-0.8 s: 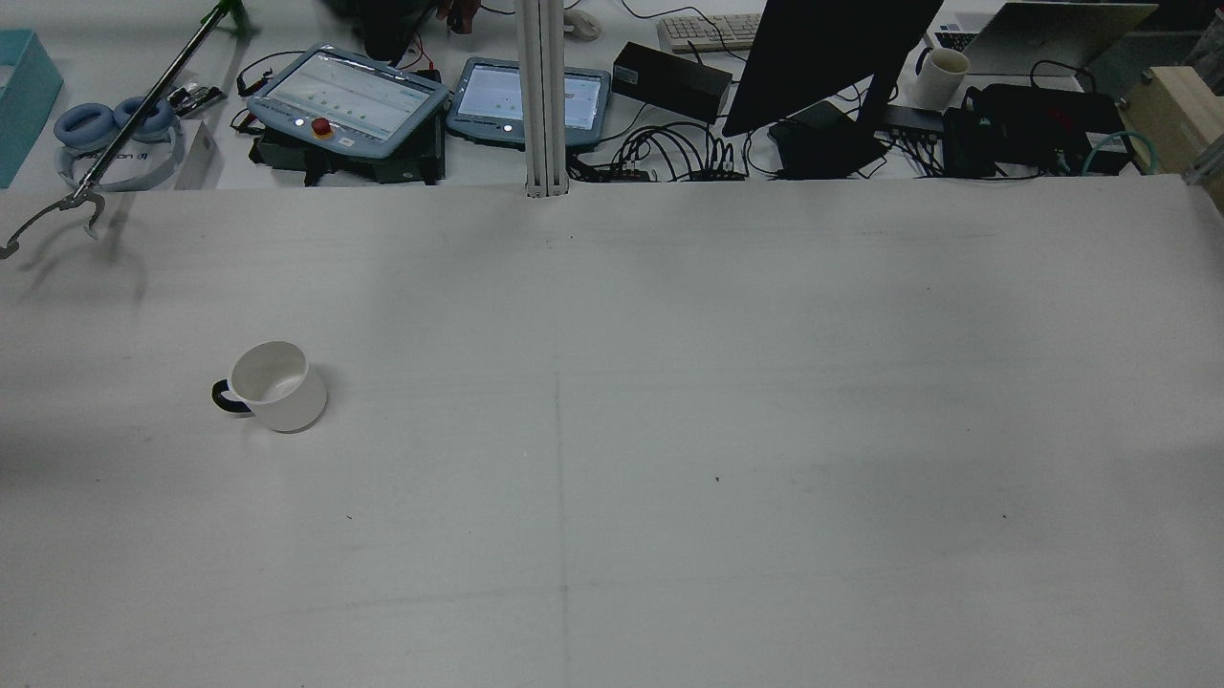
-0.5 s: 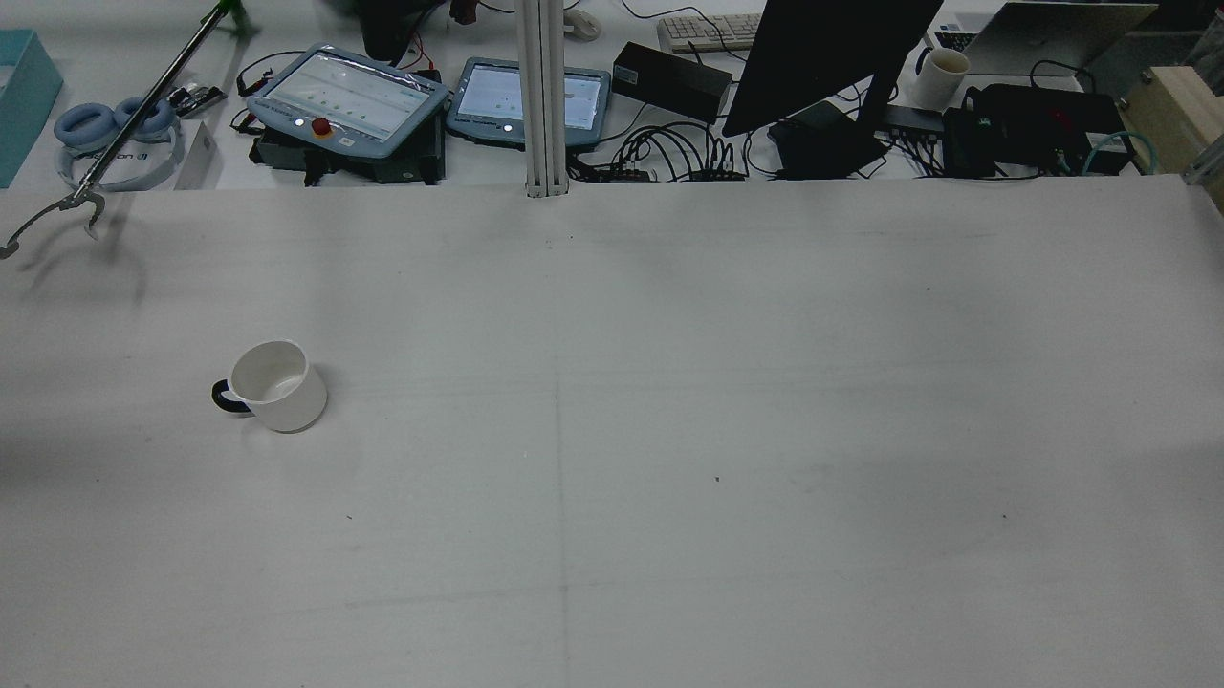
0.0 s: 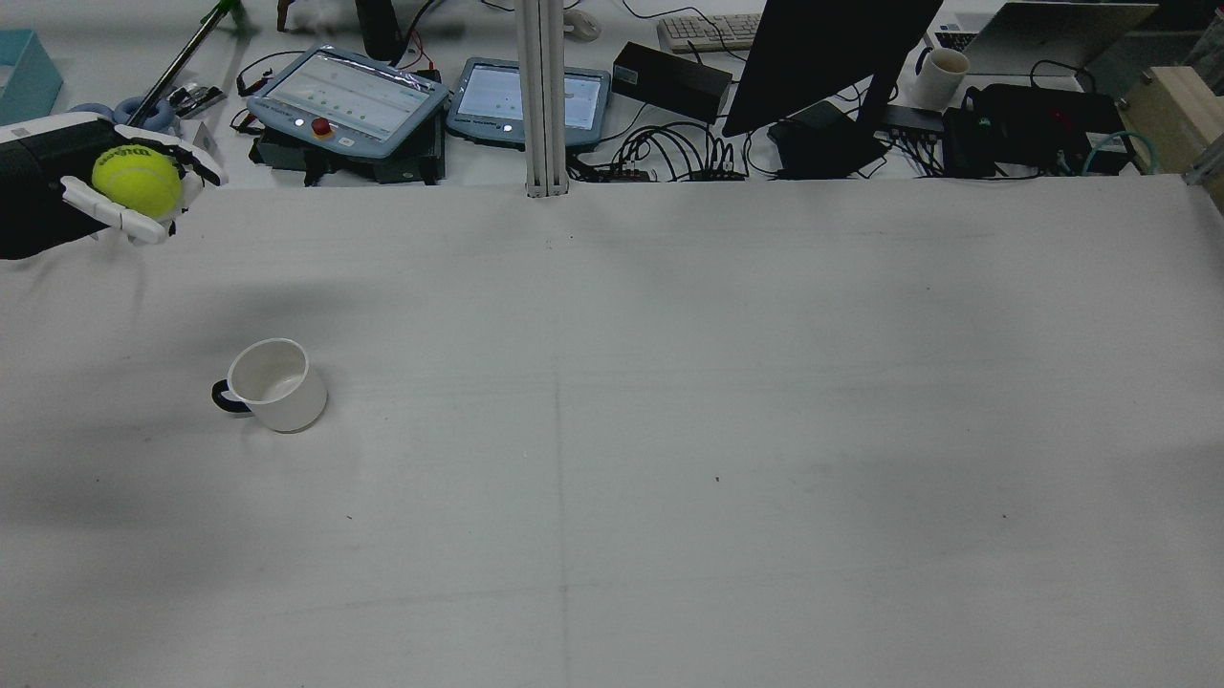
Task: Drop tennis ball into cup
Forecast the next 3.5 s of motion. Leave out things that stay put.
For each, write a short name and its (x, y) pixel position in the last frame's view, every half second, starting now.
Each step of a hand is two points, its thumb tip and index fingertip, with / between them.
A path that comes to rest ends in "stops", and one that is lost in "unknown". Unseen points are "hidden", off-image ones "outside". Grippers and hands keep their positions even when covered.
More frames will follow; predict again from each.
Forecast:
yellow tennis ball: (138, 185) (190, 230) (243, 274) (226, 293) (222, 300) (246, 334) (273, 378) (275, 382)
black and white robot hand: (161, 235)/(218, 182) (213, 274)/(275, 221) (266, 312)/(332, 261) (210, 324)/(322, 261) (215, 331)/(310, 247) (224, 327)/(307, 232) (199, 270)/(274, 171) (132, 111)/(178, 4)

